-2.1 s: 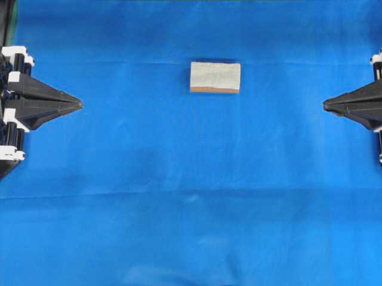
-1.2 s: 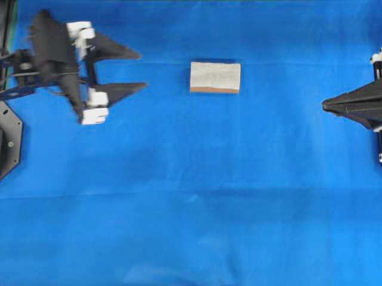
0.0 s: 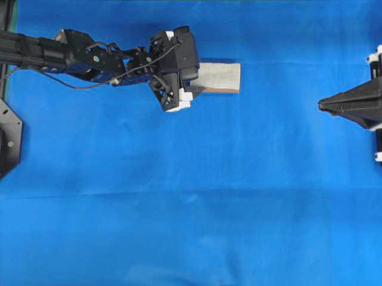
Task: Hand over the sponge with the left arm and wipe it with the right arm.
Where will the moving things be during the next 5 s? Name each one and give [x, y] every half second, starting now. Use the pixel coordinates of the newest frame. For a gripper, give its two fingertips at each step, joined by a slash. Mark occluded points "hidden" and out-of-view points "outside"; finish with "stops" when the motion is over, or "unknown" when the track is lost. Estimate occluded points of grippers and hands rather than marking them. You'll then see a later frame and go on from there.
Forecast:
grey and orange sponge: [215, 77] [215, 77] [216, 80] [218, 111] [217, 135] [217, 135] [217, 135] [215, 136] [213, 135] [214, 134] [216, 133]
robot's left gripper: [201, 58]/[208, 94] [201, 66]/[206, 91] [203, 69]/[205, 80] [202, 110]/[202, 123] [202, 125]/[202, 138] [202, 125]/[202, 138] [202, 124]/[202, 138] [202, 124]/[202, 138] [202, 124]/[202, 137] [202, 112]/[202, 145] [164, 99]/[163, 142]
robot's right gripper: [325, 113]/[324, 98] [325, 113]/[324, 99] [323, 114]/[322, 99] [321, 113]/[321, 99] [307, 117]/[306, 103] [272, 145]/[269, 97] [240, 149]/[240, 103] [217, 156]/[219, 114] [216, 153]/[218, 119] [221, 147]/[222, 123] [225, 146]/[227, 122]

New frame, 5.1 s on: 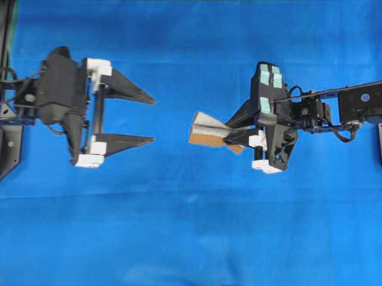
grey and orange sponge: [217, 132] [212, 140] [210, 139] [210, 132] [213, 107] [210, 134] [208, 152] [213, 110] [212, 130] [209, 168] [209, 129]
robot's left gripper: [156, 99]/[153, 143] [148, 98]/[145, 143] stops
robot's right gripper: [225, 146]/[227, 122] [223, 151]/[224, 128] [214, 159]/[214, 139] [215, 148]/[216, 128] [221, 108]/[224, 89] [216, 151]/[217, 132] [217, 176]/[216, 156] [220, 110]/[223, 92] [217, 140]/[219, 121] [219, 185]/[218, 165] [216, 135]/[218, 116]

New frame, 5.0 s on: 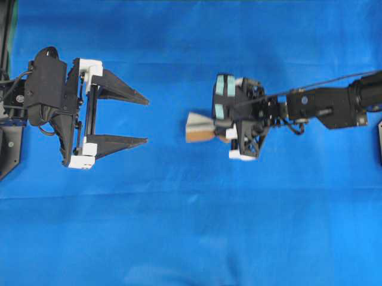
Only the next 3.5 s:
grey and orange sponge: [209, 129] [208, 125] [209, 125] [213, 125] [222, 126] [226, 127] stops
robot's left gripper: [148, 99]/[145, 144] [148, 100]/[145, 145] [148, 100]/[145, 145] [148, 100]/[145, 145] [148, 100]/[145, 145] [148, 100]/[145, 145] [117, 88]/[112, 136] [79, 86]/[72, 134]
robot's right gripper: [216, 136]/[218, 117] [216, 135]/[218, 116] [216, 138]/[218, 113] [214, 142]/[216, 106] [219, 134]/[222, 93] [219, 134]/[222, 92] [255, 122]/[258, 74] [316, 116]/[318, 66]

